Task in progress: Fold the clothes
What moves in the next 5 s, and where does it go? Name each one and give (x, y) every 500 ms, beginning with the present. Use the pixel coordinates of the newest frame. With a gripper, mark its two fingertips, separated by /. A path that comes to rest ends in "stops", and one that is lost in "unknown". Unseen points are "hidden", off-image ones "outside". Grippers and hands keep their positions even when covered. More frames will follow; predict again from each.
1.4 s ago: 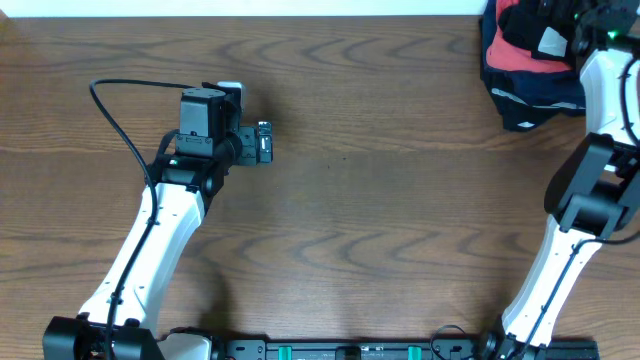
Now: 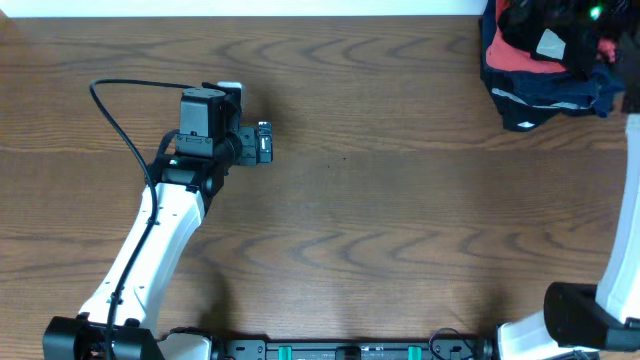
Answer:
robot's left gripper: (223, 129)/(270, 132) (223, 129)/(270, 132) (223, 129)/(270, 132) (223, 129)/(270, 132) (223, 129)/(270, 132) (223, 129)/(270, 132) (223, 129)/(270, 132) (223, 129)/(270, 132) (222, 135)/(270, 138) (202, 128)/(254, 137) (180, 184)/(234, 192)
robot's right gripper: outside (462, 19)/(520, 3) (469, 41)/(530, 28) (456, 123)/(512, 105) (452, 180)/(507, 164) (447, 207)/(500, 193) stops

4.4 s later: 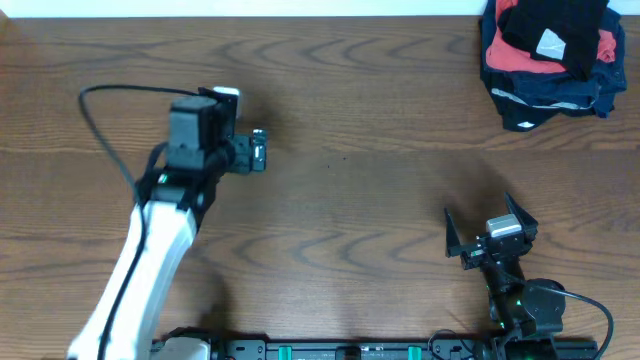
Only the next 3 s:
robot's left gripper: (212, 128)/(262, 136) (181, 174)/(234, 182) (178, 198)/(232, 205) (163, 206)/(217, 203) stops

